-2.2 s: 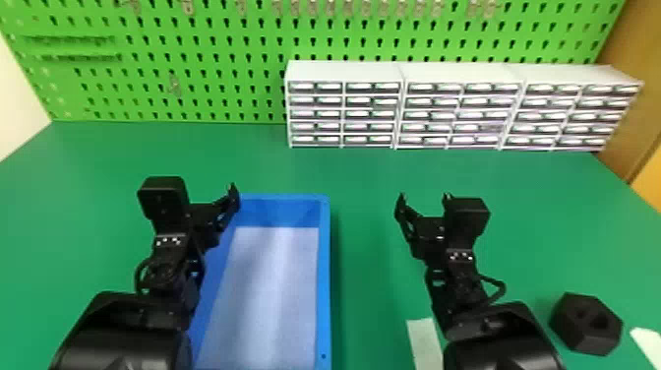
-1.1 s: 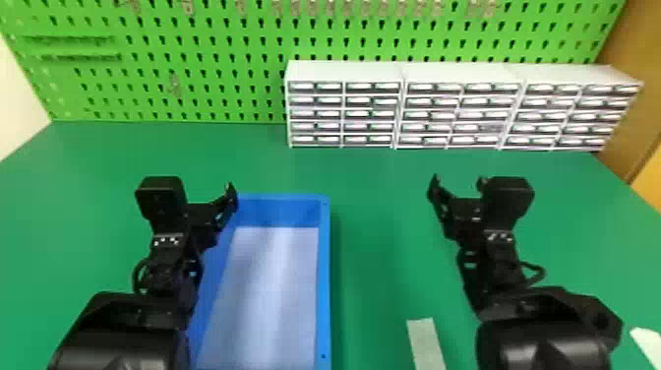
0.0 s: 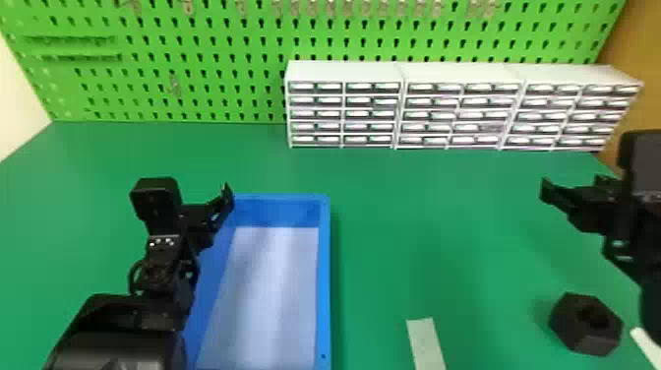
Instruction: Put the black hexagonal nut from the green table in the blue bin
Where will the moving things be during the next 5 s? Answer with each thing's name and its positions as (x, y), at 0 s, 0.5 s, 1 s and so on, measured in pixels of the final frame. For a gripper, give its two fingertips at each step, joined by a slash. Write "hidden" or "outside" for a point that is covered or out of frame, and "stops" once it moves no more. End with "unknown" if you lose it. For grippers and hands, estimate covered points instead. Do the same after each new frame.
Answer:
black hexagonal nut: (586, 323) (586, 323) (586, 323) (586, 323) (586, 323) (586, 323) (586, 323) (585, 326) (583, 326) (580, 322) (590, 294)
robot's right gripper: (547, 183)/(595, 180) (580, 211)/(629, 205) (591, 246)/(634, 235) (594, 285)/(634, 273) (589, 302)/(626, 289) (584, 311)/(619, 297) (586, 318)/(619, 304) (584, 324)/(612, 312) (591, 321)/(599, 317) (588, 319)/(596, 315) (596, 291)/(604, 287)

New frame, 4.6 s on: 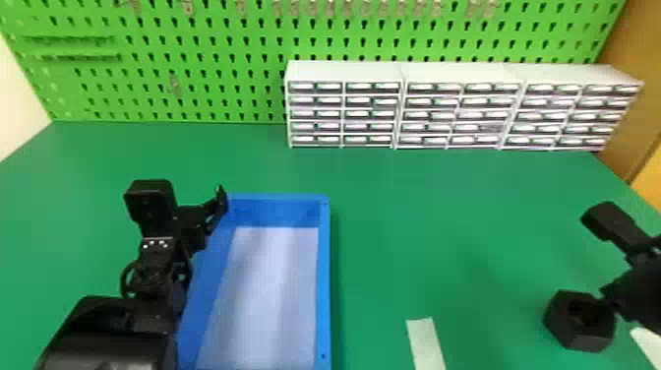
black hexagonal nut: (579, 321) (592, 287) (590, 241) (557, 188) (506, 154) (438, 136) (362, 143) (297, 180) (276, 212) (264, 241) (257, 262)
robot's right gripper: (587, 314)/(595, 310) (600, 286)/(608, 282) (605, 231)/(615, 227) (562, 182)/(570, 178) (517, 143)/(525, 139) (444, 130)/(451, 125) (369, 134)/(375, 129) (299, 172)/(305, 166) (265, 213)/(270, 207) (258, 244)/(263, 237) (259, 254)/(266, 244)

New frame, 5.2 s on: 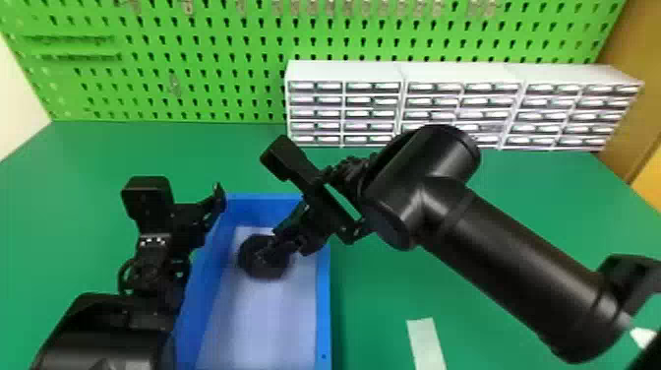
robot's right gripper: (259, 259)/(274, 237) (261, 260)/(280, 232) (262, 257)/(281, 229) (275, 192)/(298, 170) (309, 134)/(335, 117) (343, 95)/(373, 83) (382, 84)/(416, 77) (412, 87)/(449, 83) (425, 110)/(462, 109) (431, 135)/(467, 134) (439, 158)/(475, 157)

